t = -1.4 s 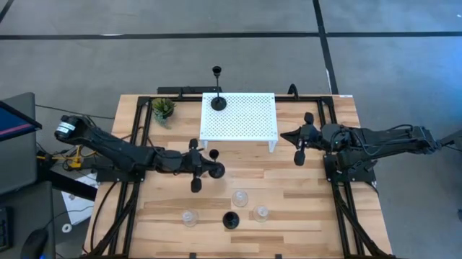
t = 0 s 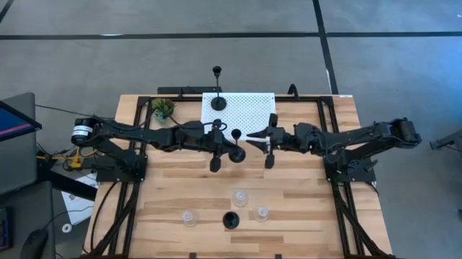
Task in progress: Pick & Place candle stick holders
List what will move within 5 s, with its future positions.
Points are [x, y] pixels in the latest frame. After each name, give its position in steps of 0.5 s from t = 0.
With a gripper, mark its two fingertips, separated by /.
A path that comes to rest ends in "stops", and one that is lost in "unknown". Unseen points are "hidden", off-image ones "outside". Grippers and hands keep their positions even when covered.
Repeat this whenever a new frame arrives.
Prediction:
medium black candlestick holder: [237, 147] [237, 147] [237, 147] [244, 140] [249, 123] [247, 105] [241, 96] stops
robot's left gripper: [238, 148]/[238, 148] [238, 147]/[238, 148] [238, 147]/[238, 148] [233, 146]/[233, 148] [214, 161]/[214, 162] [207, 166]/[207, 166] stops
robot's right gripper: [246, 141]/[246, 136] [233, 146]/[234, 137] [233, 142]/[233, 142] [242, 138]/[242, 138] [245, 119]/[245, 119] [247, 98]/[247, 98] [236, 87]/[236, 87] [236, 84]/[236, 84] [236, 84]/[236, 84] [236, 88]/[238, 84] [245, 87]/[248, 81]

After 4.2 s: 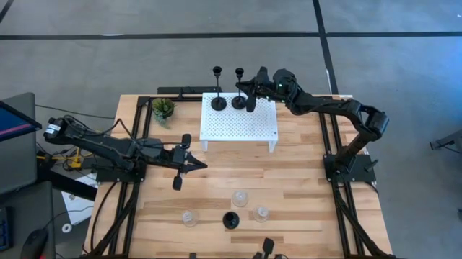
robot's left gripper: [207, 166]/[207, 166] [207, 166]/[207, 166] [207, 166]/[207, 166] [207, 166]/[207, 166] [206, 168]/[206, 168] [201, 183]/[201, 183] [204, 188]/[204, 188] [203, 196]/[203, 196] [214, 205]/[214, 205] [222, 209]/[222, 209] [222, 209]/[222, 209]
robot's right gripper: [236, 85]/[237, 84] [238, 88]/[240, 84] [253, 88]/[256, 81] [275, 105]/[275, 104] [275, 126]/[275, 126] [276, 137]/[276, 137] [277, 146]/[277, 146] [275, 155]/[275, 155] stops

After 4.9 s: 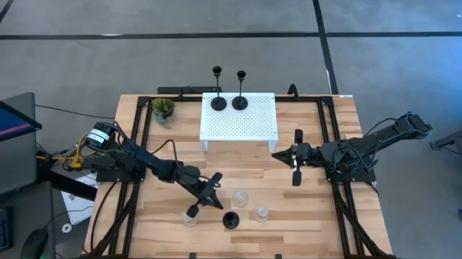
short black candlestick holder: [231, 220] [231, 220] [231, 220] [231, 220] [232, 220] [228, 218] [224, 209] [222, 170] [230, 166] [234, 165] [234, 165]
robot's left gripper: [222, 209]/[222, 209] [225, 213]/[225, 213] [227, 212]/[225, 215] [233, 211]/[229, 218] [236, 215]/[232, 222] [235, 219]/[234, 220] [228, 207]/[228, 208] [224, 167]/[223, 168] [235, 161]/[234, 162] stops
robot's right gripper: [272, 156]/[272, 156] [272, 156]/[272, 156] [272, 156]/[272, 156] [272, 156]/[272, 156] [272, 156]/[272, 156] [272, 156]/[272, 156] [272, 157]/[272, 157] [271, 154]/[271, 154] [255, 153]/[255, 152] [247, 161]/[248, 151] [236, 168]/[237, 158]

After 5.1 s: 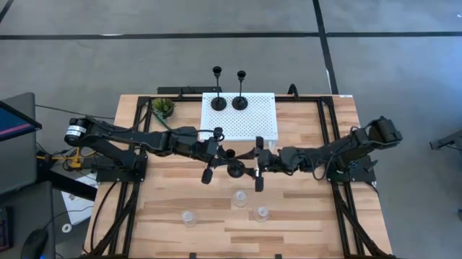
short black candlestick holder: [234, 165] [234, 165] [236, 162] [241, 156] [247, 149] [252, 133] [257, 120] [265, 110] [267, 100] [264, 95] [260, 94]
robot's left gripper: [236, 161]/[236, 162] [236, 161]/[236, 162] [237, 161]/[236, 162] [233, 159]/[232, 161] [220, 168]/[220, 170] [215, 175]/[215, 175] [202, 172]/[202, 172] [198, 170]/[198, 170] [198, 170]/[198, 170] stops
robot's right gripper: [234, 167]/[235, 158] [229, 167]/[229, 161] [229, 164]/[229, 163] [230, 163]/[230, 163] [242, 148]/[242, 148] [250, 132]/[250, 132] [252, 118]/[252, 118] [261, 109]/[261, 109] [263, 100]/[263, 100] [261, 94]/[261, 94] [257, 93]/[257, 93]

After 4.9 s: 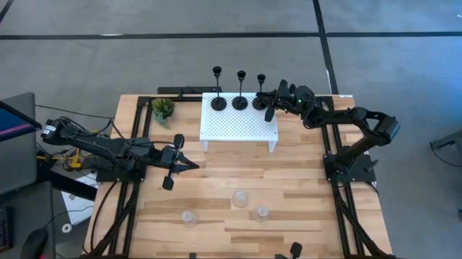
robot's left gripper: [199, 166]/[199, 167] [199, 166]/[199, 167] [199, 166]/[199, 167] [199, 166]/[199, 167] [199, 166]/[199, 166] [199, 168]/[199, 169] [193, 185]/[193, 185] [192, 199]/[192, 199] [185, 195]/[184, 195] [178, 194]/[178, 194] [173, 199]/[173, 199]
robot's right gripper: [256, 94]/[256, 94] [257, 93]/[257, 92] [257, 95]/[258, 93] [266, 97]/[267, 95] [272, 114]/[273, 111] [267, 144]/[267, 144] [270, 162]/[270, 162] [265, 168]/[265, 167] [261, 163]/[261, 163] [260, 158]/[260, 158] [258, 152]/[258, 152]

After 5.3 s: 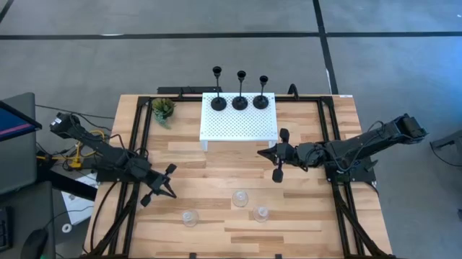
clear glass candle holder: [189, 218] [189, 218] [189, 218] [190, 218] [192, 219] [193, 219] [193, 219] [193, 219] [194, 218] [195, 214] [198, 202]
robot's left gripper: [176, 198]/[176, 198] [180, 198]/[176, 203] [187, 200]/[179, 209] [193, 205]/[183, 216] [198, 213]/[186, 224] [200, 214]/[188, 226] [201, 214]/[189, 226] [200, 216]/[190, 225] [198, 218]/[193, 223] [199, 216]/[195, 222] [202, 207]/[198, 213]

